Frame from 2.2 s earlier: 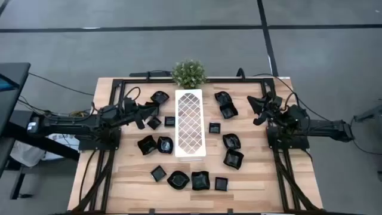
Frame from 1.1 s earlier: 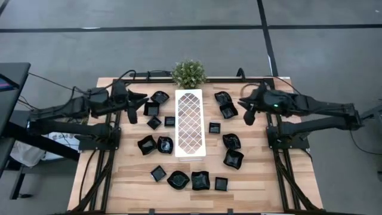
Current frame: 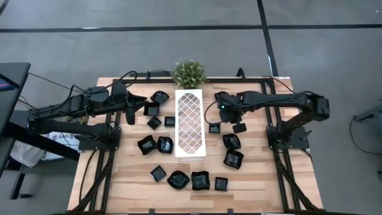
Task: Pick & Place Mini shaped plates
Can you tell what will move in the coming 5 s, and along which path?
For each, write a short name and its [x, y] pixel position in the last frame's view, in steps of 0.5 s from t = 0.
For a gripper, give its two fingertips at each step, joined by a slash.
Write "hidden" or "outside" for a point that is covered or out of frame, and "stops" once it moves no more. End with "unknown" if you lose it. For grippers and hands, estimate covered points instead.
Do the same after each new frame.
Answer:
black wavy square dish: [229, 111] [229, 111] [229, 111] [229, 111] [229, 111] [229, 111] [229, 111] [229, 111] [228, 110] [227, 103] [216, 96]
robot's left gripper: [147, 98]/[148, 101] [147, 98]/[148, 101] [147, 98]/[148, 101] [148, 101]/[149, 104] [147, 110]/[148, 113] stops
robot's right gripper: [228, 119]/[227, 117] [228, 119]/[227, 117] [231, 121]/[229, 116] [230, 119]/[228, 114] [230, 119]/[228, 115] [230, 119]/[228, 115] [230, 120]/[229, 116] [230, 118]/[230, 117] [232, 118]/[232, 118] [229, 108]/[229, 108] [217, 95]/[217, 95]

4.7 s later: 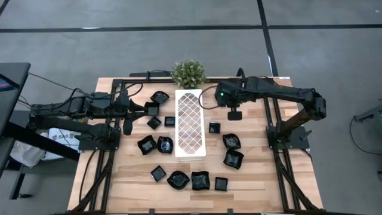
black wavy square dish: [227, 99] [209, 93] [189, 98] stops
robot's right gripper: [226, 100]/[226, 100] [207, 95]/[207, 95] [190, 100]/[190, 100] [190, 99]/[190, 99] [189, 97]/[189, 97] [190, 97]/[190, 96] [190, 101]/[189, 96] [189, 103]/[187, 95] [211, 83]/[213, 75] [215, 83]/[215, 75] [224, 86]/[224, 81]

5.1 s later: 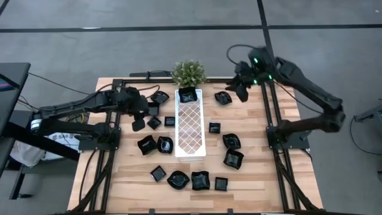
black wavy square dish: [152, 109] [152, 109] [152, 109] [152, 109] [152, 109] [152, 109] [152, 109] [152, 109] [152, 109] [152, 104] [152, 97]
robot's left gripper: [149, 112]/[149, 116] [150, 111]/[150, 115] [148, 111]/[148, 115] [149, 115]/[150, 118] [149, 115]/[150, 118] [149, 115]/[149, 118] [149, 114]/[150, 117] [150, 115]/[150, 118] [150, 115]/[150, 117] [150, 114]/[150, 114] [149, 105]/[149, 105]
robot's right gripper: [225, 89]/[225, 85] [226, 102]/[226, 98] [224, 104]/[225, 99] stops

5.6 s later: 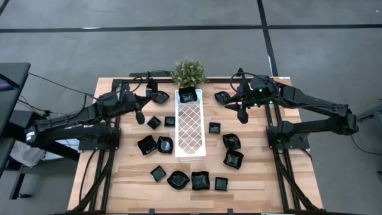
black wavy square dish: [152, 88] [166, 76] [179, 76] [185, 83] [187, 88] [188, 91] stops
robot's left gripper: [152, 98]/[152, 98] [165, 85]/[165, 85] [183, 84]/[183, 84] [186, 94]/[186, 94] [186, 100]/[186, 100] [185, 101]/[185, 101] [185, 101]/[186, 102] [184, 96]/[185, 100] [182, 93]/[184, 97] [155, 94]/[157, 99] [147, 129]/[149, 132]

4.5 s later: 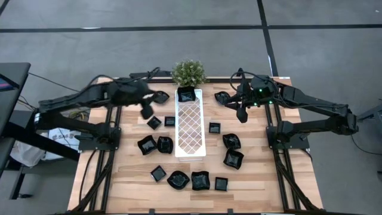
black wavy square dish: [147, 145] [147, 145] [147, 145] [147, 145] [147, 145] [147, 145] [149, 147] [151, 149] [153, 150] [155, 142] [157, 129]
robot's left gripper: [155, 94]/[157, 99] [147, 129]/[149, 132] [142, 138]/[144, 140] [141, 136]/[143, 138] [141, 137]/[144, 139] [142, 138]/[144, 140] [144, 141]/[144, 141] [144, 145]/[144, 145] [148, 145]/[148, 145] [152, 138]/[152, 139] [153, 123]/[153, 123]

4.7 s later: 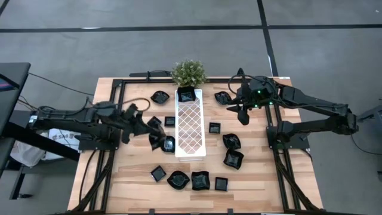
black wavy square dish: [157, 137] [158, 123] [170, 105] [180, 91] [183, 90] [183, 92] stops
robot's left gripper: [153, 130]/[153, 130] [154, 116]/[154, 116] [165, 98]/[165, 98] [174, 82]/[174, 82] [179, 84]/[179, 85] [178, 87]/[178, 88] [178, 85]/[178, 86] [179, 86]/[179, 86] [172, 85]/[173, 86] [161, 101]/[162, 102] [160, 114]/[160, 115]
robot's right gripper: [226, 108]/[227, 103] [219, 108]/[219, 103] [218, 112]/[218, 107] [219, 109]/[219, 104] [219, 110]/[219, 106] [219, 111]/[219, 106] [219, 110]/[219, 106] [219, 111]/[219, 107] [218, 113]/[218, 109] [229, 142]/[229, 139] [239, 155]/[239, 151]

